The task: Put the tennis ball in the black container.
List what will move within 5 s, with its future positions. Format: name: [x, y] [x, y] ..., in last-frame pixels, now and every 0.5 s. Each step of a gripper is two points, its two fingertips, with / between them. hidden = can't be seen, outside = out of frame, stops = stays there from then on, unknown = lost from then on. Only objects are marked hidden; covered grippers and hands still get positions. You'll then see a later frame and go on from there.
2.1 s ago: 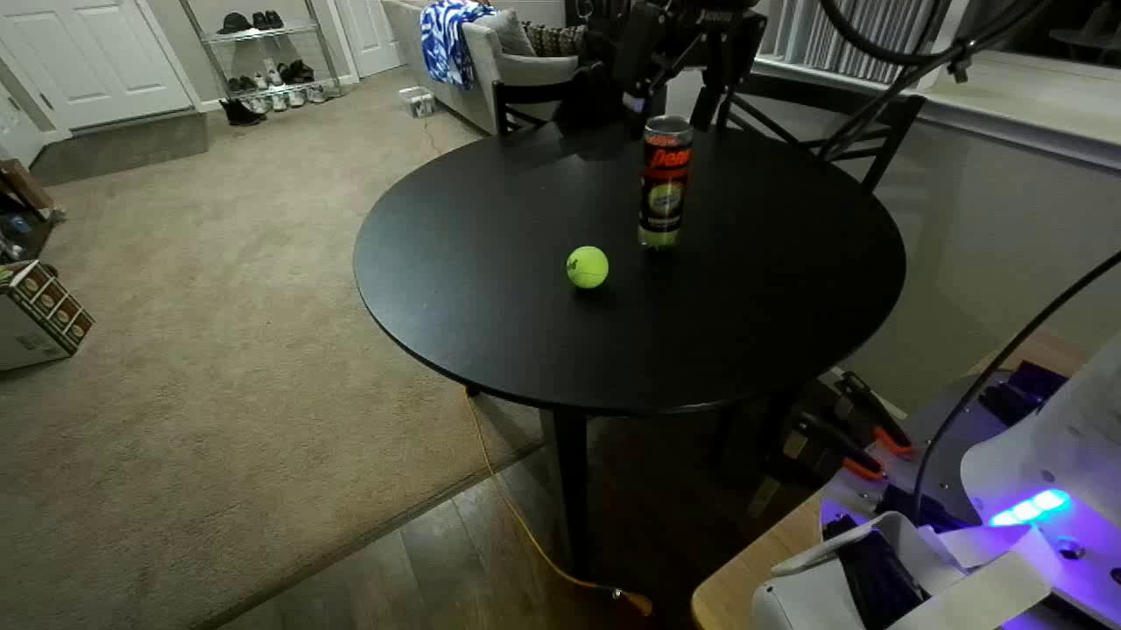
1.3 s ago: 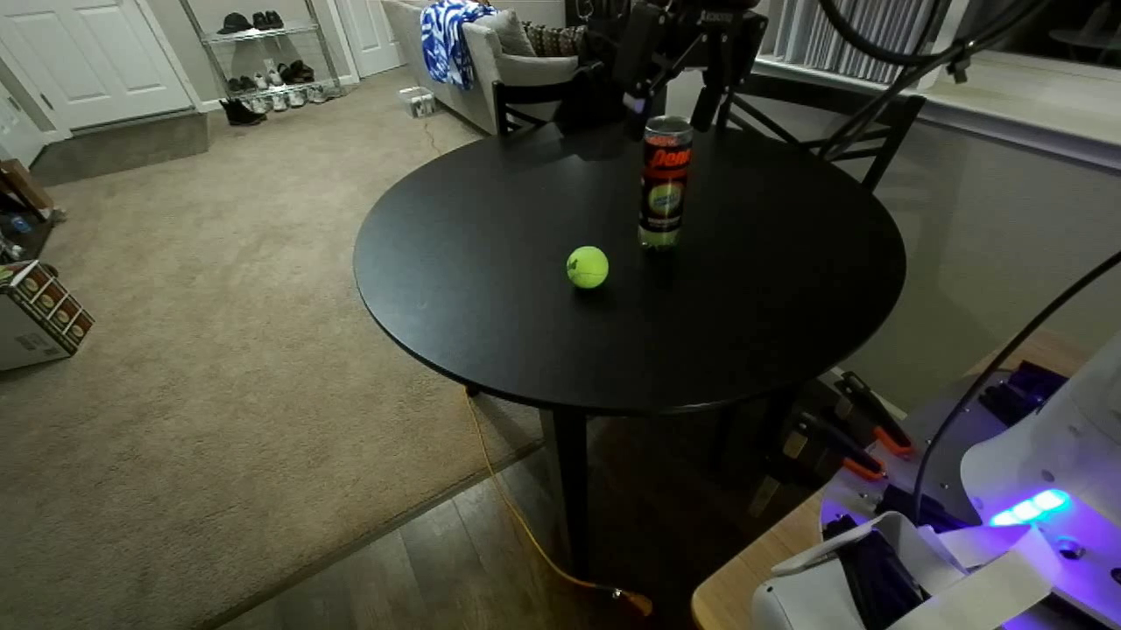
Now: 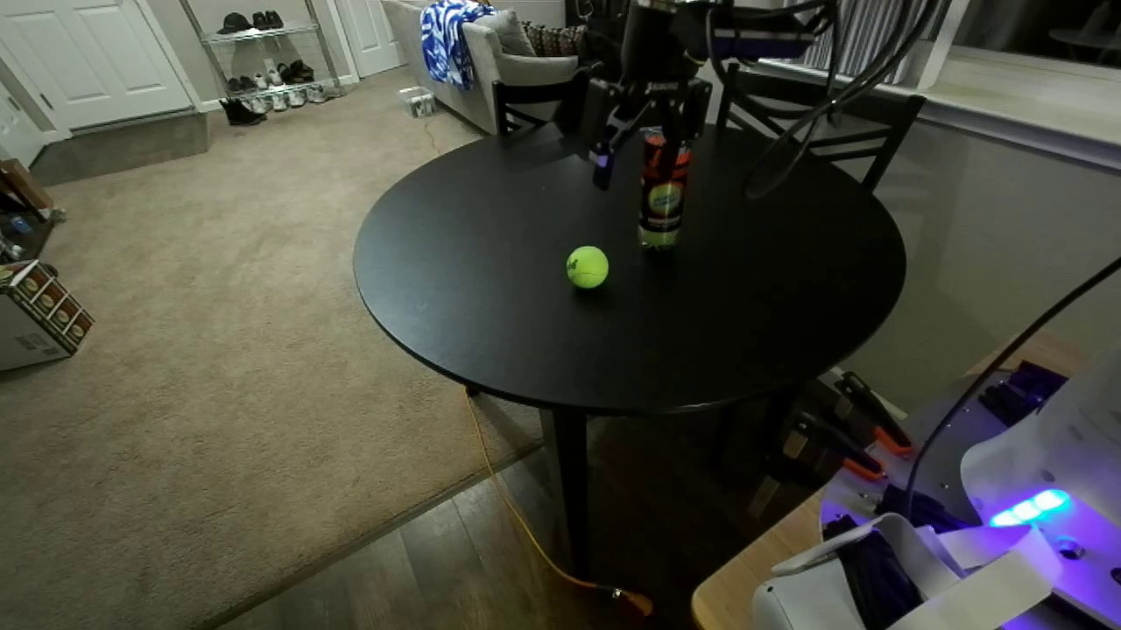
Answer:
gripper: [662, 177]/[603, 187] [649, 191]/[594, 200] [639, 202]/[585, 210] [624, 216]/[573, 225] [614, 222]/[564, 232] [610, 231]/[561, 241] [608, 238]/[560, 248] [610, 241]/[563, 252] [605, 247]/[559, 258] [609, 246]/[563, 256] [622, 255]/[576, 266]

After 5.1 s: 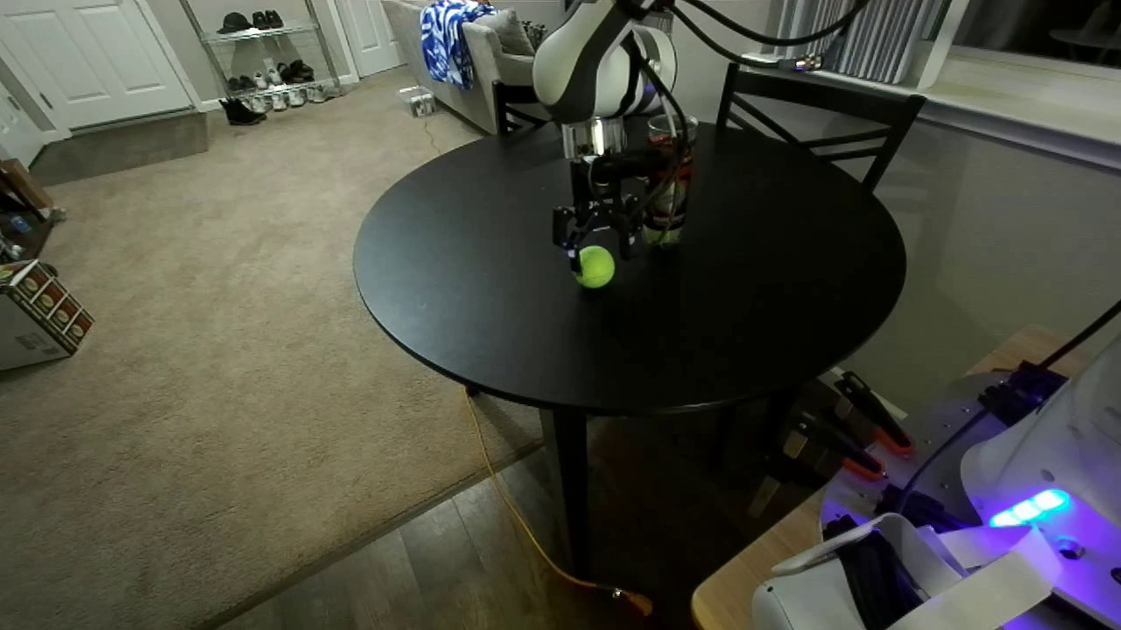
yellow-green tennis ball: [594, 266] [597, 264] [599, 263] [597, 258] [577, 231] [590, 192] [607, 151] [624, 119] [635, 101] [656, 90] [664, 92]
gripper: [624, 260]/[579, 271] [627, 260]/[584, 274] [620, 264]/[589, 274] [619, 261]/[588, 271] [599, 235]/[568, 246] [600, 189]/[567, 203] [627, 145]/[590, 156] [651, 125]/[613, 135] [657, 106]/[617, 115] [684, 94]/[643, 100] [689, 99]/[648, 105]

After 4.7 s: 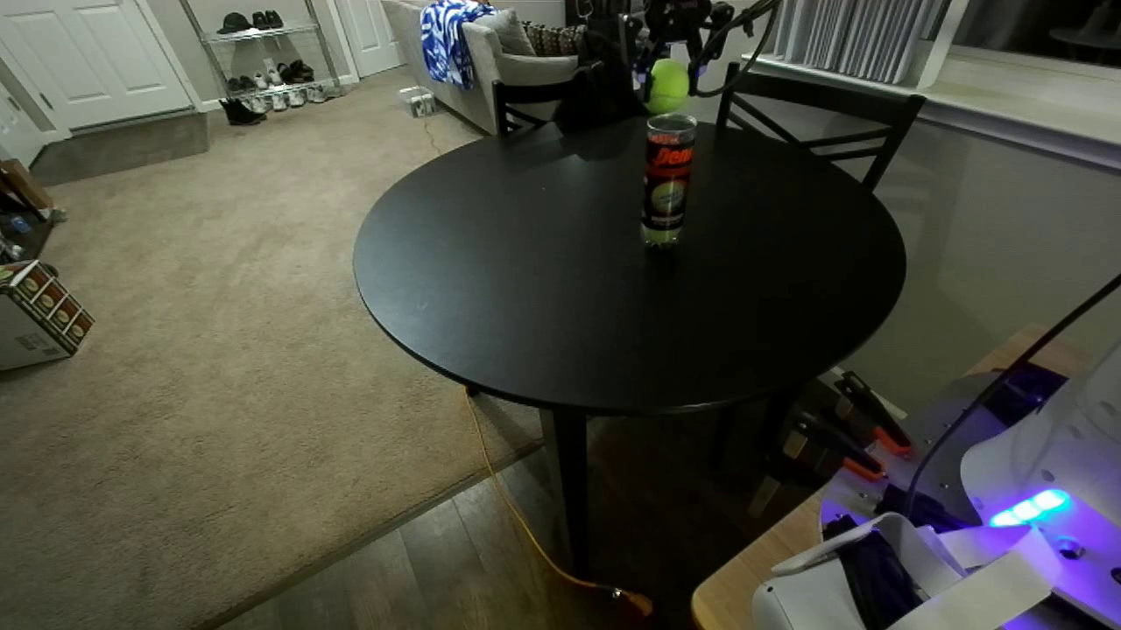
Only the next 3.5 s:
yellow-green tennis ball: [664, 88] [665, 92] [669, 87] [667, 89] [667, 116] [667, 143] [667, 152] [667, 152]

